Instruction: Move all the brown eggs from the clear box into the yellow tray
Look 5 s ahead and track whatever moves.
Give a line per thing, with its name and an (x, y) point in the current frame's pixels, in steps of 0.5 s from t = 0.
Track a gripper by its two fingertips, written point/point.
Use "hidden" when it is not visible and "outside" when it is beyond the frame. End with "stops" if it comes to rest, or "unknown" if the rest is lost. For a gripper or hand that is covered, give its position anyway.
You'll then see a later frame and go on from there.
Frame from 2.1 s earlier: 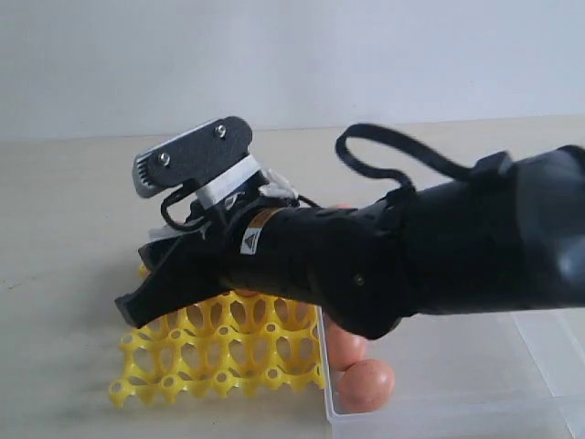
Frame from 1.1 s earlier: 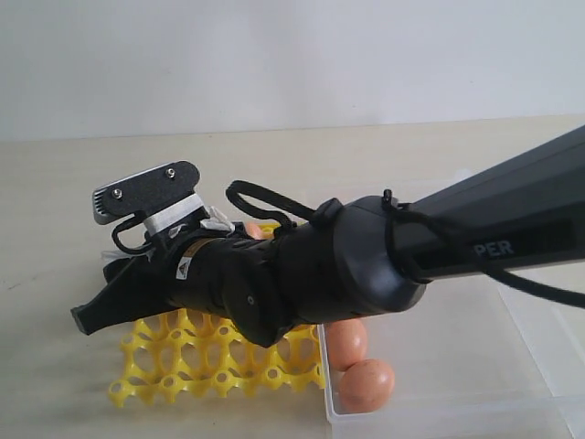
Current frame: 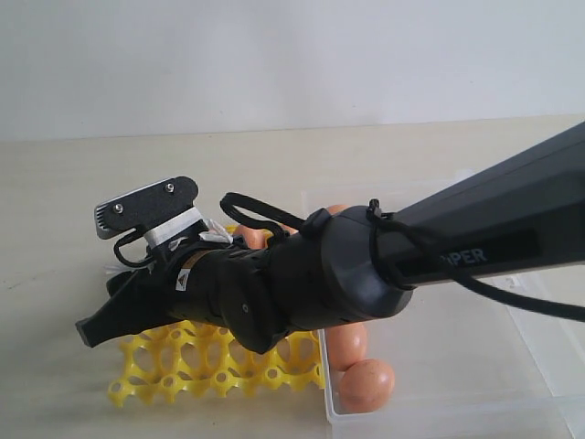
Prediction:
robot's right gripper: (116, 293)/(161, 269) (112, 295)/(165, 267) (140, 277)/(141, 276) (281, 249)/(309, 235) (338, 207)/(379, 210) (354, 208)/(392, 220) (358, 223)/(394, 238) (358, 213)/(393, 230) (360, 203)/(394, 219) (361, 214)/(395, 229) (361, 217)/(394, 227)

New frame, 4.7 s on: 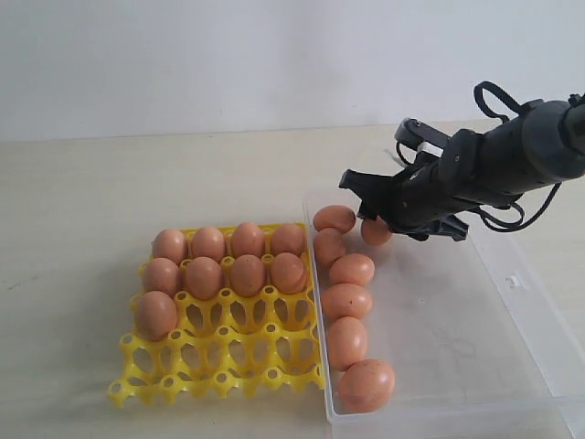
brown egg: (376, 228) hidden hidden hidden hidden hidden hidden (201, 315) stops
robot's right gripper: (362, 213)/(393, 228) (360, 172)/(395, 178) (183, 189)/(227, 170) (167, 273)/(207, 250) (155, 279)/(195, 257) (154, 280)/(194, 258) (152, 282)/(196, 257) (146, 273)/(194, 247) (234, 243)/(240, 240) (338, 214)/(383, 214) (340, 255)/(381, 274)

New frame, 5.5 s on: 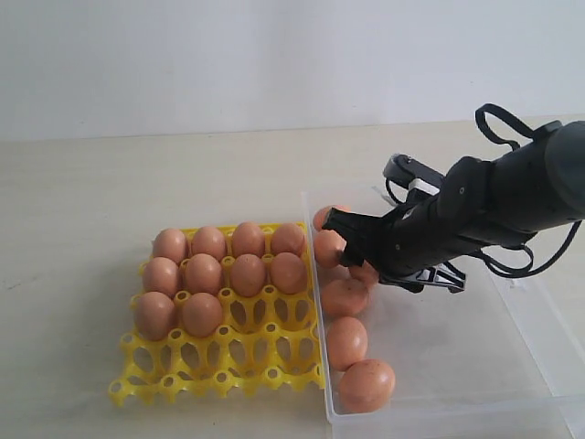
brown egg: (363, 270) (362, 261) (361, 260) hidden hidden hidden hidden hidden hidden (249, 309) (249, 309)
brown egg: (345, 297) (344, 298) (342, 296) (338, 291) (332, 285) hidden hidden hidden hidden hidden (331, 284)
robot's right gripper: (344, 259)/(381, 277) (343, 248)/(379, 264) (341, 252)/(376, 264) (338, 199)/(375, 204) (248, 211)/(291, 202) (193, 265)/(236, 249) (200, 278)/(243, 263) (202, 278)/(244, 264) (204, 287)/(245, 271) (203, 288)/(246, 270) (199, 281)/(243, 262)

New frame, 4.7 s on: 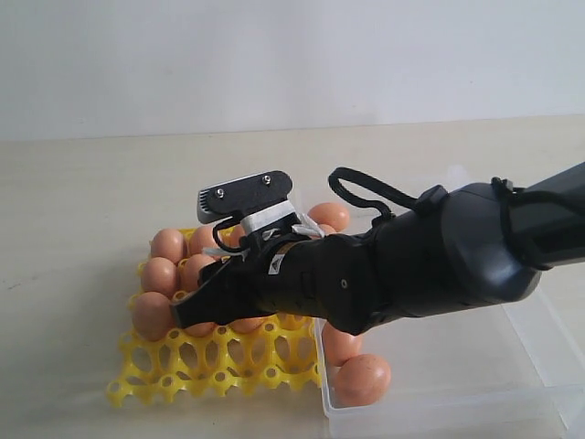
robot's right gripper: (203, 289)/(246, 271) (215, 230)/(242, 218) (328, 197)/(349, 192) (308, 212)/(346, 206) (323, 217)/(360, 219) (320, 227)/(357, 231) (314, 224)/(350, 229) (304, 239)/(339, 243) (304, 240)/(338, 242) (318, 201)/(353, 199) (263, 238)/(305, 225)

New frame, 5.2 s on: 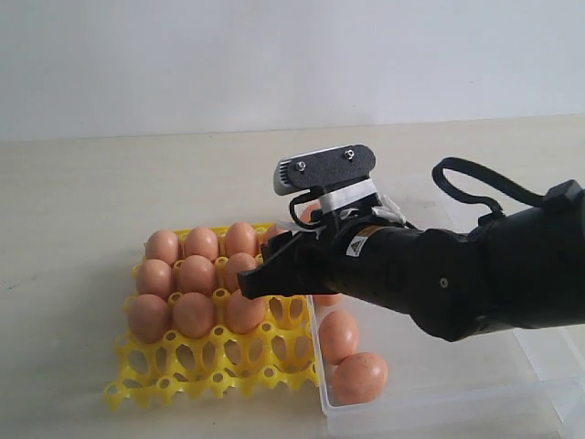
robot's right gripper: (265, 253)/(306, 239) (256, 258)/(297, 243) (257, 272)/(297, 256) (256, 284)/(295, 266) (246, 280)/(285, 263) (247, 282)/(285, 265) (244, 284)/(288, 265) (243, 259)/(276, 244) (324, 234)/(330, 232) (316, 236)/(356, 234) (307, 259)/(346, 261)

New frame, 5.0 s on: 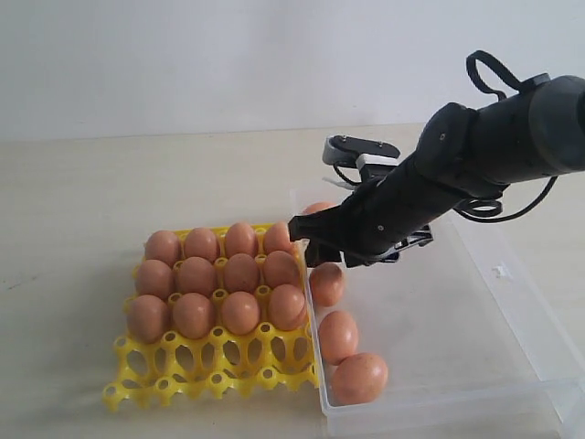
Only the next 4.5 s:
brown egg: (149, 318) (149, 318) (149, 318) (149, 318) (149, 318) hidden hidden hidden hidden (138, 311)
brown egg: (327, 284) (335, 283) (337, 282) (336, 264) (314, 238) hidden hidden hidden hidden hidden
robot's right gripper: (307, 259)/(346, 261) (309, 281)/(348, 283) (310, 275)/(348, 276) (318, 252)/(354, 251) (250, 227)/(292, 214) (136, 276)/(184, 247) (103, 293)/(153, 267) (100, 315)/(150, 290) (104, 335)/(153, 308) (104, 343)/(151, 316)

